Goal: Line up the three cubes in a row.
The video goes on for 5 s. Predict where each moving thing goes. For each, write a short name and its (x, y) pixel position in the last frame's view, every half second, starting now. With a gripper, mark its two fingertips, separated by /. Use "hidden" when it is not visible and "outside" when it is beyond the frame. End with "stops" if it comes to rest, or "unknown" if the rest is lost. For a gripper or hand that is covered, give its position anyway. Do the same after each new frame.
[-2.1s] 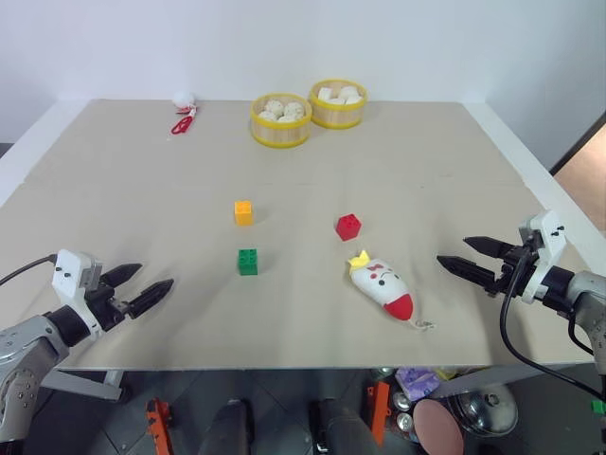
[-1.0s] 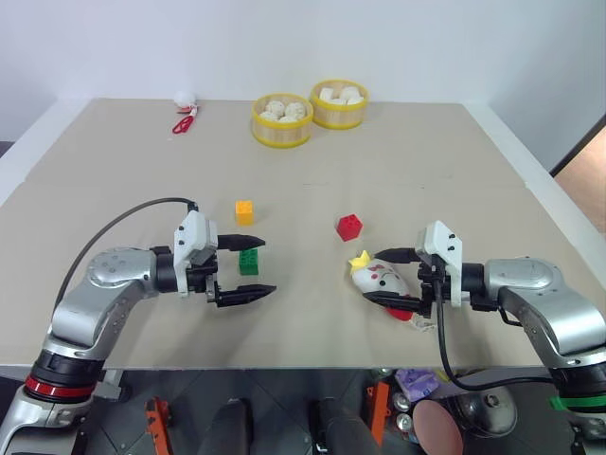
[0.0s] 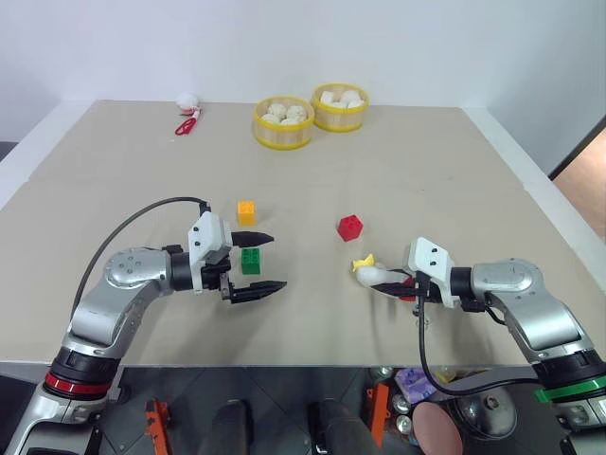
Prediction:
white and red plush toy: (384, 280) (418, 256) (460, 227) (471, 213) (469, 213) (464, 213) stops
left gripper: (275, 239)/(288, 282) (286, 233)/(298, 277) (299, 228)/(310, 273) (300, 228)/(311, 271) (288, 223)/(301, 265) (288, 228)/(300, 271) (288, 228)/(300, 271) (287, 228)/(301, 271) (286, 228)/(301, 271) (282, 227)/(296, 269) (274, 229)/(284, 272)
right gripper: (383, 272)/(370, 286) (417, 246)/(403, 257) (459, 212)/(443, 220) (461, 196)/(439, 206) (407, 201)/(375, 222) (369, 237)/(341, 260) (363, 230)/(335, 251) (357, 223)/(329, 241) (352, 217)/(325, 233) (352, 217)/(333, 227) (359, 226)/(344, 241)

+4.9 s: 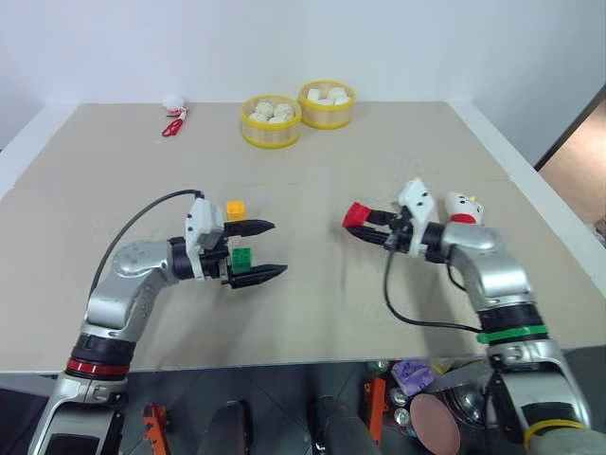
red cube: (356, 216) (348, 283) (347, 284) (346, 280) (346, 278) (346, 278) (346, 278) (350, 280) stops
green cube: (241, 261) (241, 261) (241, 261) (241, 261) (241, 261) (241, 261) (241, 261) (245, 261) (247, 261) (249, 260) (254, 259)
left gripper: (276, 226)/(288, 266) (268, 245)/(271, 293) (262, 249)/(266, 300) (258, 250)/(264, 302) (254, 249)/(262, 302) (231, 245)/(244, 291) (207, 241)/(225, 280) (209, 263)/(231, 294) (213, 261)/(235, 288) (225, 254)/(242, 280) (239, 255)/(251, 275)
right gripper: (361, 214)/(345, 227) (352, 274)/(342, 299) (350, 273)/(341, 298) (348, 269)/(340, 294) (347, 266)/(340, 291) (359, 264)/(358, 296) (371, 262)/(377, 301) (345, 200)/(344, 244) (332, 186)/(327, 230) stops

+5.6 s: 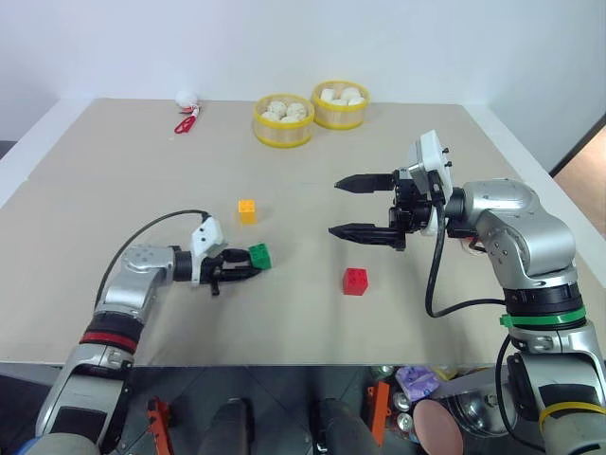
green cube: (259, 257) (287, 282) (297, 280) (299, 279) (296, 279) (294, 278) (294, 277) (301, 273) (303, 272) (298, 281) (302, 279)
left gripper: (256, 255)/(262, 269) (283, 276)/(286, 296) (293, 274)/(296, 293) (296, 272)/(298, 291) (293, 273)/(294, 291) (262, 260)/(267, 288) (235, 248)/(244, 282) (224, 238)/(245, 263) (231, 222)/(257, 240) (233, 209)/(259, 223) (239, 204)/(267, 219)
right gripper: (334, 186)/(328, 229) (354, 228)/(358, 277) (354, 226)/(354, 274) (354, 223)/(352, 271) (351, 221)/(351, 269) (350, 217)/(349, 265) (346, 210)/(343, 257) (335, 191)/(326, 237) (328, 184)/(317, 229) stops

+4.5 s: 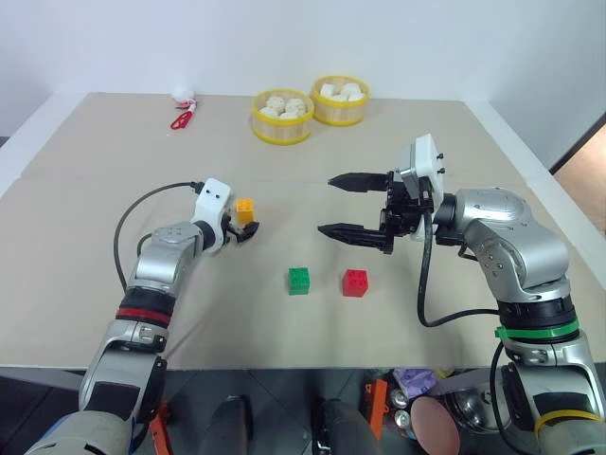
yellow cube: (245, 210) (250, 209) (251, 211) (250, 218) (242, 250) (251, 279) (256, 278) (253, 280) (254, 284) stops
left gripper: (233, 209)/(259, 223) (239, 204)/(267, 219) (244, 206)/(266, 216) (244, 212)/(267, 226) (245, 242)/(258, 265) (266, 274)/(262, 299) (271, 274)/(266, 298) (269, 276)/(262, 299) (269, 280)/(262, 304) stops
right gripper: (328, 182)/(317, 227) (327, 183)/(316, 227) (328, 186)/(318, 231) (332, 201)/(326, 247) (335, 208)/(331, 256) (339, 226)/(339, 276) (342, 227)/(339, 278) (345, 227)/(342, 277) (352, 229)/(349, 278) (362, 234)/(359, 283) (370, 238)/(365, 286)

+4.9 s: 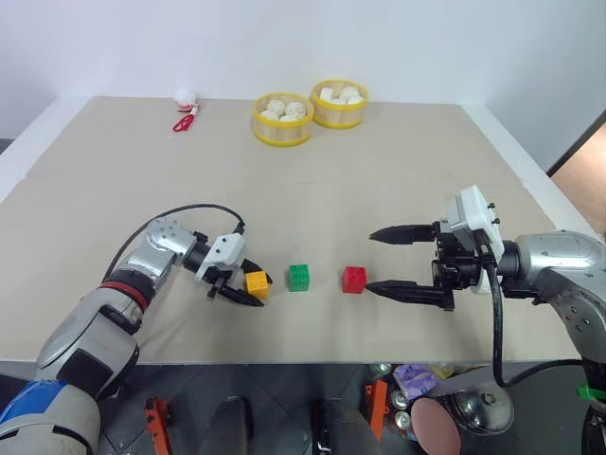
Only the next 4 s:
left gripper: (273, 282)/(264, 305) (274, 280)/(265, 302) (275, 276)/(267, 299) (267, 272)/(258, 298) (271, 269)/(257, 307) (268, 265)/(255, 304) (252, 261)/(242, 302) (222, 239)/(221, 273) (193, 191)/(220, 212)
right gripper: (369, 237)/(365, 285) (373, 241)/(368, 290) (374, 243)/(368, 291) (375, 241)/(369, 290) (376, 238)/(369, 287) (375, 231)/(368, 280) (370, 228)/(364, 276) (372, 217)/(362, 263) (393, 185)/(366, 217)

